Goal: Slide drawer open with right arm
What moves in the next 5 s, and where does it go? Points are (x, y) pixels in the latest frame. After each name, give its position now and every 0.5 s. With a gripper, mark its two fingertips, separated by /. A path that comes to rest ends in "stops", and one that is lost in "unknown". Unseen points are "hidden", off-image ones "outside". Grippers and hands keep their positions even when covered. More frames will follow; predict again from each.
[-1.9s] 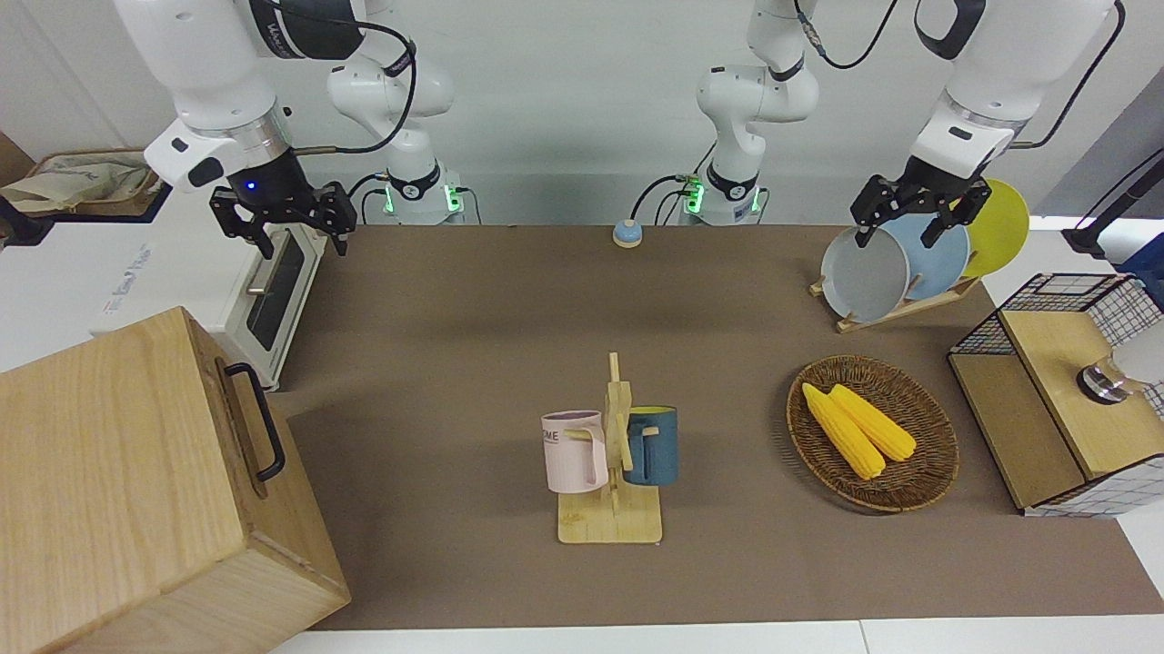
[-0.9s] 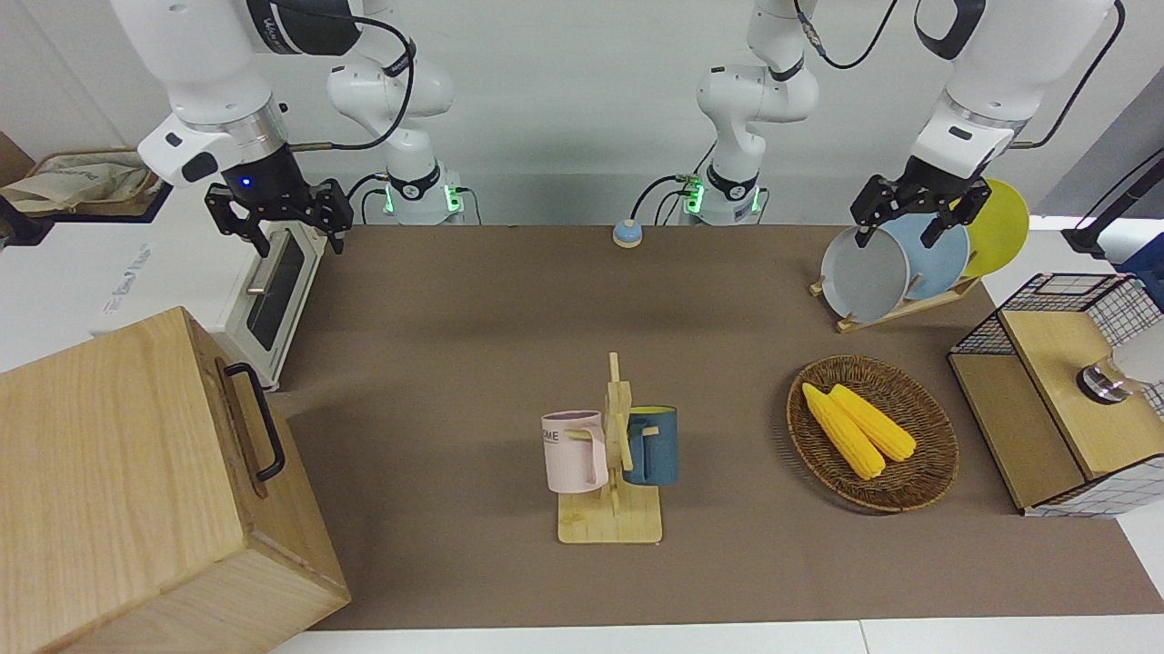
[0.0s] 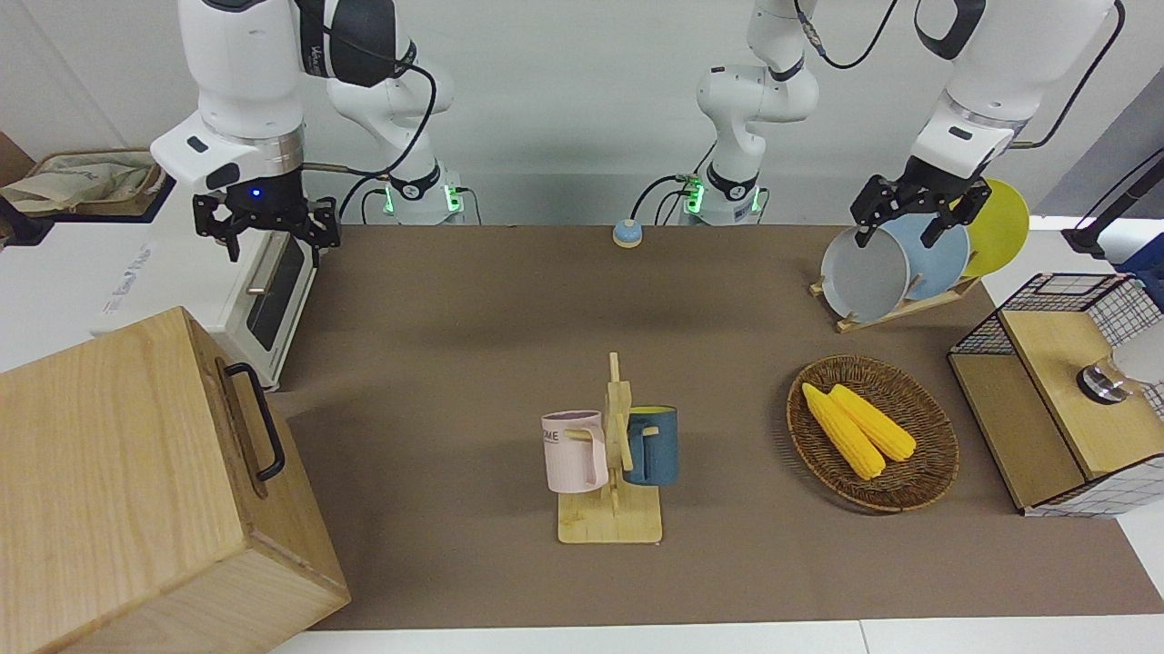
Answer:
wooden drawer with black handle: (142, 492) (142, 492) (142, 492) (142, 492) (142, 492) (142, 492) (142, 492) (142, 492) (142, 492) (150, 489) (166, 481)
robot's right gripper: (241, 257)/(316, 262) (223, 276)/(301, 289) (229, 299)/(301, 319) (232, 338)/(292, 362) (245, 362)/(295, 391) (255, 387)/(296, 416) (241, 409)/(279, 437) (230, 414)/(267, 442) (244, 432)/(257, 441) (252, 429)/(258, 434) (279, 416)/(285, 421)

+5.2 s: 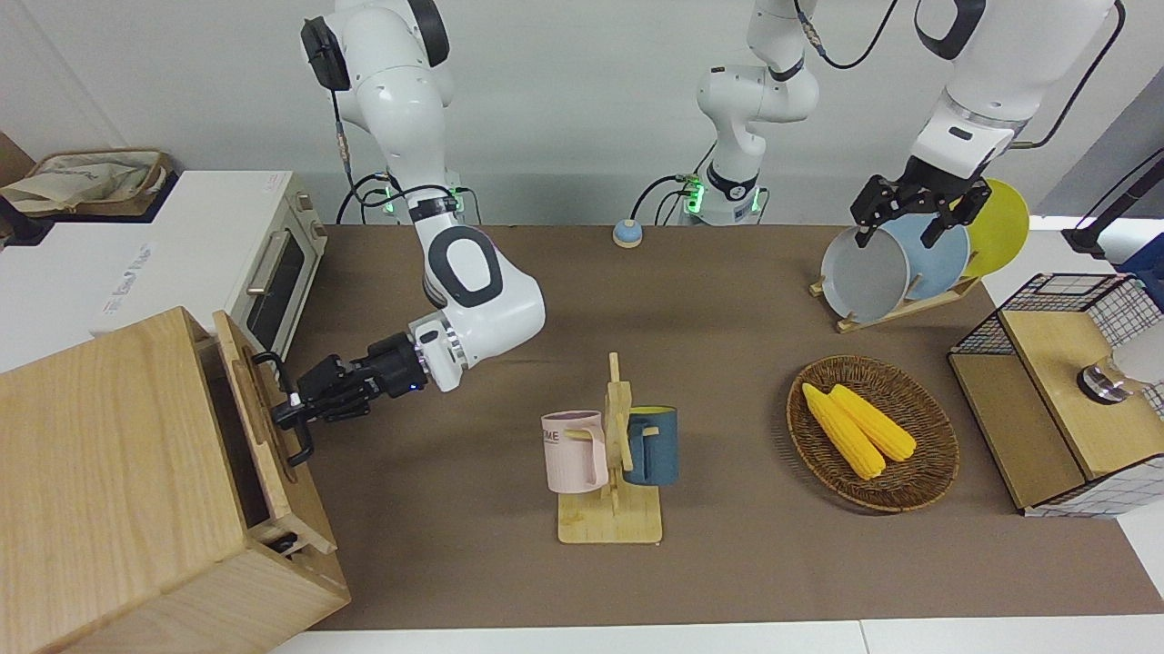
wooden drawer with black handle: (173, 478) (259, 439) (298, 421) (332, 406) stops
small green box: hidden (274, 406) (317, 386) (354, 369) (361, 366) stops
robot's right gripper: (303, 404)/(308, 409) (368, 374)/(371, 379) (411, 353)/(413, 359) (448, 334)/(449, 340) (454, 331)/(456, 337) (460, 318)/(464, 336) (473, 305)/(484, 339) (477, 299)/(495, 333) (480, 281)/(511, 315) (448, 268)/(497, 296) (402, 252)/(466, 274)

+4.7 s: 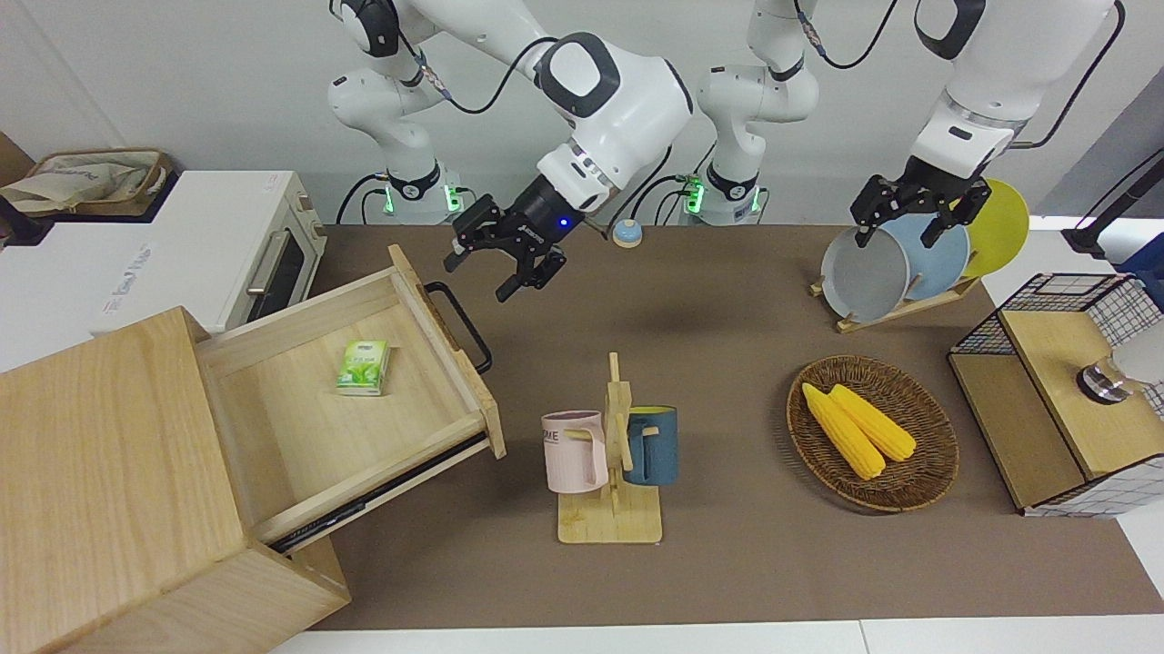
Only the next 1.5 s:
robot's right gripper: (426, 262)/(483, 286) (383, 248)/(451, 265) (315, 245)/(385, 250) (257, 252)/(326, 251)

